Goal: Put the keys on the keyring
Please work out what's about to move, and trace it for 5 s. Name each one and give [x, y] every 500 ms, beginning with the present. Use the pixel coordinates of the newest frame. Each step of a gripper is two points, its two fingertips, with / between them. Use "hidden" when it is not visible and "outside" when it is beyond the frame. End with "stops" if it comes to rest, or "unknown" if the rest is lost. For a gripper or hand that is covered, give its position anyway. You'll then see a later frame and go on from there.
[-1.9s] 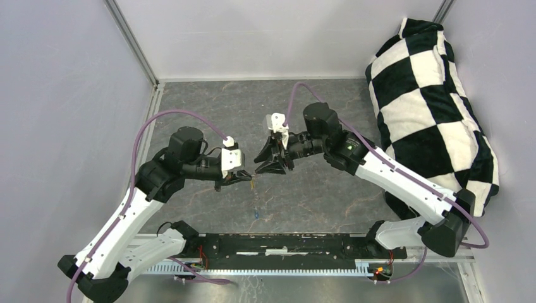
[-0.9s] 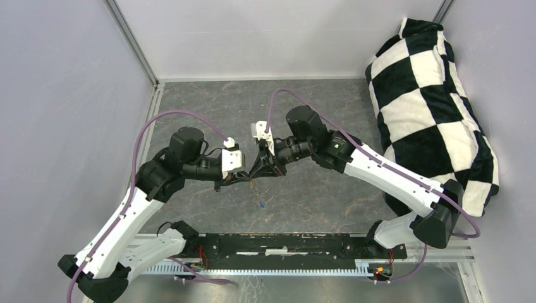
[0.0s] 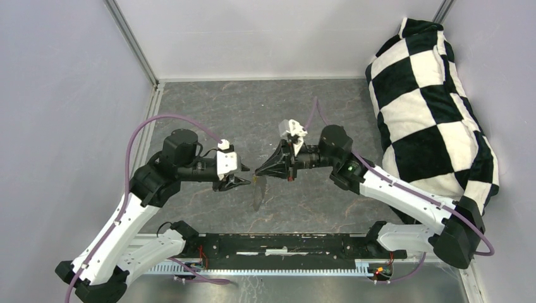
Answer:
large flat metal keyring: [260, 192] [256, 193] [269, 194] [263, 189] [261, 190] [263, 193] [266, 197] [260, 190] [257, 189] [260, 206] [259, 206]
key with blue tag: [259, 205] [254, 211] [271, 213] [260, 209] [263, 204] [262, 206] [265, 207] hidden [259, 202] [267, 233] [261, 226]
robot's left gripper: [250, 171]/[251, 182] [253, 167]/[254, 180] [259, 167]/[260, 178] [257, 172]/[258, 173] [256, 171]/[256, 180] [255, 164]/[256, 175] [257, 174]/[258, 178] [258, 177]/[258, 179] [256, 178]/[257, 186] [252, 173]/[252, 187] [254, 181]/[253, 191]

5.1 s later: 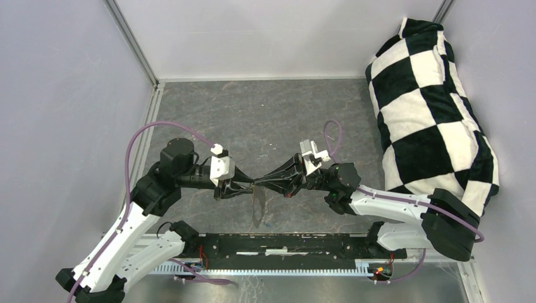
large flat metal keyring: [259, 205] [257, 198] [255, 197] [255, 195] [255, 194] [252, 195] [254, 193] [255, 191] [267, 183] [263, 192] [258, 196]
key with yellow tag: [253, 187] [254, 194] [250, 190] [250, 189] [249, 187] [248, 185] [249, 183] [251, 180] [260, 176] stops
key with blue tag: [259, 223] [265, 205] [252, 212] hidden hidden [253, 217] [256, 210] [256, 206] [269, 194] [253, 211] [256, 233]
robot's left gripper: [254, 182]/[254, 190] [254, 185]/[254, 185] [253, 185]/[253, 185] [252, 182]/[252, 182] [252, 180]/[252, 180] [251, 179]/[251, 179] [251, 178]/[251, 178] [251, 178]/[251, 178] [248, 177]/[248, 188] [258, 169]/[259, 180] [262, 168]/[263, 179]
robot's right gripper: [253, 181]/[253, 181] [253, 181]/[253, 181] [250, 169]/[250, 152] [254, 179]/[253, 169] [250, 178]/[250, 173] [250, 179]/[249, 176] [248, 176]/[248, 172] [248, 173]/[248, 173] [257, 166]/[257, 166] stops

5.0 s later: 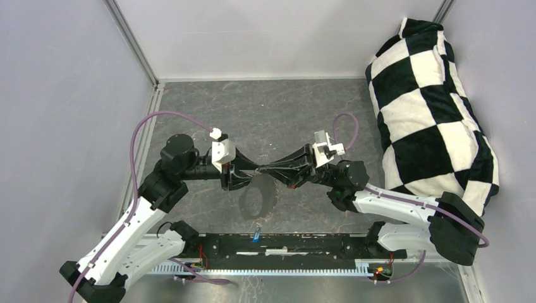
large flat metal keyring: [258, 197] [263, 187] [260, 183] [255, 185] [254, 187] [258, 181] [258, 181] [255, 189] [257, 192] stops
key with blue tag: [256, 235] [274, 183] [262, 193] [262, 203] [259, 217] [262, 198] [262, 193] [258, 210] hidden hidden [269, 210]
robot's left gripper: [261, 169]/[262, 179] [253, 161]/[255, 174] [254, 163]/[255, 170] [250, 168]/[250, 169] [250, 176]/[250, 176] [245, 165]/[247, 171] [252, 169]/[252, 173] [251, 171]/[251, 171] [252, 176]/[252, 176] [255, 179]/[255, 182] [249, 180]/[249, 185]

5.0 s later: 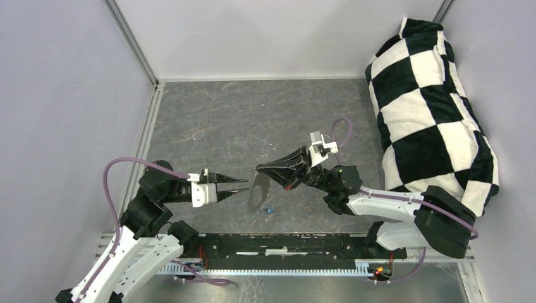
key with yellow tag: [256, 175] [254, 179] [253, 180] [253, 182] [248, 178] [255, 174] [252, 183] [252, 194] [251, 201] [254, 192] [253, 183]
key with blue tag: [269, 210] [247, 200] [259, 211] [270, 222] [267, 195] [258, 208] [250, 205] hidden [268, 213] [265, 213] [269, 193]
robot's left gripper: [249, 181]/[249, 187] [257, 179]/[258, 188] [257, 182]/[257, 182] [255, 181]/[255, 181] [251, 169]/[254, 192] [244, 165]/[253, 191] [254, 171]/[258, 198] [254, 184]/[254, 212] [258, 192]/[257, 205] [258, 201]/[257, 202] [257, 186]/[257, 187]
robot's right gripper: [257, 166]/[257, 166] [256, 168]/[256, 168] [255, 171]/[255, 171] [253, 173]/[253, 173] [253, 167]/[253, 167] [255, 166]/[255, 166] [252, 175]/[252, 175] [249, 184]/[249, 184] [248, 189]/[248, 189] [260, 184]/[254, 162] [272, 189]/[270, 173]

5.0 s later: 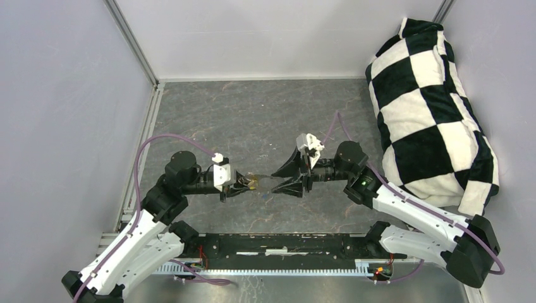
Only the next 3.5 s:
key with yellow tag: [253, 182] [248, 170] [245, 170] [248, 168] [257, 166] stops
key with blue tag: [270, 191] [272, 204] [277, 201] [280, 198] stops
robot's left gripper: [257, 185]/[257, 186] [247, 158]/[256, 183] [219, 130]/[239, 150] [213, 128]/[235, 145] [196, 125]/[219, 135] [190, 154]/[210, 158] [192, 149]/[212, 150] [199, 148]/[219, 152]
robot's right gripper: [272, 188]/[271, 176] [270, 177]/[270, 177] [273, 178]/[273, 178] [273, 167]/[275, 163] [282, 160]/[295, 147] [342, 162]/[367, 160] [371, 152]/[396, 158] [364, 148]/[388, 150]

